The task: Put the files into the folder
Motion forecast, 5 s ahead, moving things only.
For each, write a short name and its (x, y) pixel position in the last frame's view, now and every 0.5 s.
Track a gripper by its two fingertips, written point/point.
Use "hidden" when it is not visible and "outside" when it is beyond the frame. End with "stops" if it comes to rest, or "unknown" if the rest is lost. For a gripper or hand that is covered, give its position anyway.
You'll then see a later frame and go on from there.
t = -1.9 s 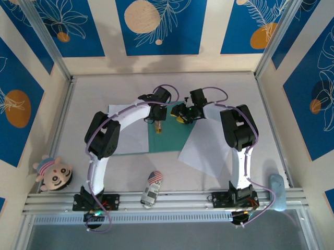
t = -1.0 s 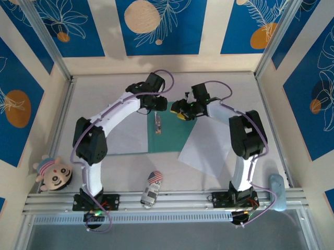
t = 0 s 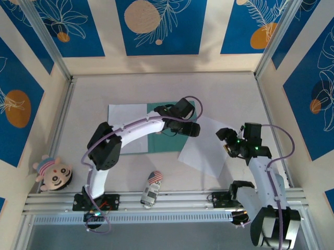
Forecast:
white paper sheet: (208, 145) (208, 145) (208, 145) (208, 144) (207, 143) (207, 142) (207, 141) (204, 141) (199, 140) (191, 130) (183, 120)
robot's left gripper: (184, 130)/(197, 133) (186, 133)/(199, 136) (188, 134)/(201, 137) (188, 138)/(200, 140) (189, 138)/(202, 140) (189, 138)/(203, 140) (190, 138)/(202, 140) (192, 139)/(200, 140) (190, 138)/(195, 138) (182, 132)/(187, 131) (175, 119)/(180, 118)
robot's right gripper: (218, 134)/(224, 145) (218, 137)/(224, 147) (218, 140)/(223, 149) (217, 142)/(223, 150) (216, 140)/(221, 148) (213, 139)/(218, 147) (210, 139)/(215, 147) (208, 138)/(214, 146) (207, 129)/(212, 137) (206, 124)/(207, 132) (207, 119)/(207, 126)

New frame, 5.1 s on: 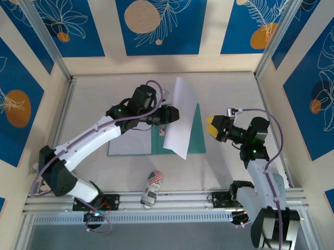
robot's left gripper: (175, 117)/(180, 116) (171, 113)/(176, 112) (174, 113)/(178, 112) (176, 115)/(179, 113) (172, 114)/(175, 113) (174, 114)/(177, 113) (175, 115)/(178, 114) (174, 116)/(177, 114) (172, 115)/(175, 114) (165, 115)/(173, 111) (148, 124)/(157, 117)
robot's right gripper: (206, 119)/(206, 126) (201, 118)/(201, 123) (199, 119)/(198, 122) (197, 118)/(195, 120) (197, 116)/(194, 119) (194, 116)/(192, 119) (193, 116)/(192, 119) (192, 118)/(191, 120) (191, 119)/(190, 120) (190, 120)/(190, 120) (188, 116)/(188, 116)

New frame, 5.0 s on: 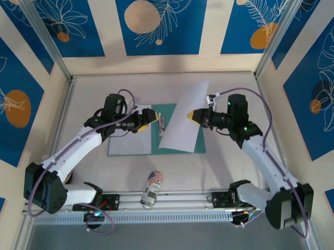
white paper sheet: (186, 120) (170, 115) (171, 122) (172, 130) (177, 129) (179, 130) (180, 131) (181, 130) (181, 127) stops
robot's left gripper: (148, 124)/(157, 118) (145, 128)/(154, 121) (144, 128)/(153, 121) (144, 130)/(153, 123) (144, 130)/(153, 123) (144, 130)/(153, 123) (144, 130)/(153, 123) (144, 130)/(153, 124) (144, 131)/(153, 124) stops
robot's right gripper: (188, 116)/(188, 116) (169, 109)/(170, 109) (178, 121)/(178, 122) (184, 129)/(185, 129) (188, 128)/(188, 128) (190, 130)/(190, 131) (192, 131)/(192, 132) (192, 130)/(192, 130) (190, 126)/(190, 126) stops

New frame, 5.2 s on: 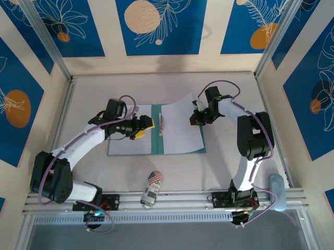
robot's right gripper: (190, 124)/(191, 124) (190, 125)/(190, 125) (190, 123)/(190, 123) (190, 123)/(190, 123) (190, 123)/(190, 123) (190, 124)/(190, 124) (188, 123)/(191, 124) (188, 122)/(193, 123) (190, 122)/(197, 123) stops

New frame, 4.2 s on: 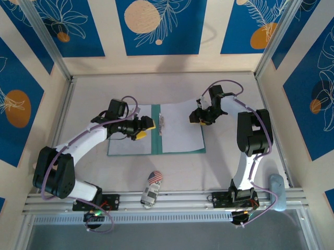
robot's left gripper: (146, 134)/(155, 127) (147, 133)/(155, 126) (147, 133)/(155, 127) (147, 134)/(155, 127) (150, 124)/(160, 120) (154, 117)/(165, 115) (156, 118)/(166, 117) stops
robot's right gripper: (190, 122)/(197, 123) (190, 123)/(197, 125) (191, 123)/(198, 124) (200, 114)/(208, 116) (188, 117)/(195, 119) (187, 121)/(196, 126) (186, 118)/(195, 122) (186, 118)/(194, 122) (185, 118)/(193, 122) (184, 114)/(192, 118) (180, 113)/(188, 115)

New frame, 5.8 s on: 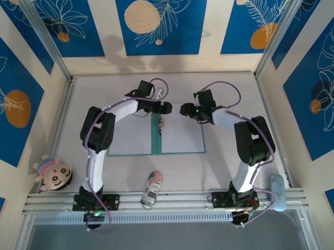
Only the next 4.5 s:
robot's left gripper: (160, 110)/(172, 111) (160, 111)/(172, 112) (161, 112)/(172, 112) (161, 112)/(172, 112) (161, 111)/(173, 112) (162, 113)/(173, 114) (163, 114)/(174, 115) (164, 115)/(174, 115) (163, 121)/(172, 120) (141, 116)/(155, 116)

